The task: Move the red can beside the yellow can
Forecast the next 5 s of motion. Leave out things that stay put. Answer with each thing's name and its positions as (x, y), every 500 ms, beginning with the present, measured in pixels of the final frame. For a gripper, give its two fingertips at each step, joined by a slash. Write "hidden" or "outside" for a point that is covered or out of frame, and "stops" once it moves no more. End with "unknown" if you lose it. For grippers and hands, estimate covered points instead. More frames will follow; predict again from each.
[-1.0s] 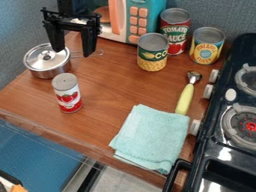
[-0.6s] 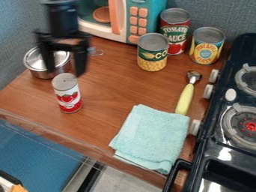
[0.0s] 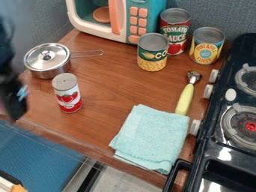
small red and white tomato can: (67, 93) (67, 93) (67, 93) (67, 93) (67, 93) (68, 91) (70, 87) (72, 84) (75, 83) (78, 80) (81, 77)
black robot gripper: (0, 107)/(14, 121) (0, 127)/(22, 142) (3, 129)/(28, 143) (13, 128)/(38, 142) (24, 123)/(48, 136) (24, 119)/(49, 131) (28, 113)/(52, 124) (31, 110)/(55, 121) (36, 109)/(60, 119) (41, 106)/(65, 115) (46, 103)/(70, 111)

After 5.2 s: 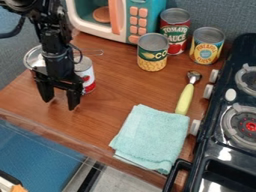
small red and white tomato can: (82, 75) (83, 75) (84, 75) (88, 73) (95, 68) (101, 60) (106, 53) (110, 47) (118, 45) (123, 44) (126, 43)
black robot gripper: (48, 101)/(72, 110) (56, 96)/(80, 103) (63, 92)/(87, 99) (70, 85)/(94, 92) (78, 77)/(103, 84) (86, 69)/(109, 75) (91, 61)/(114, 66) (95, 56)/(118, 60) (95, 61)/(119, 65) (96, 57)/(120, 60) (87, 48)/(113, 50)

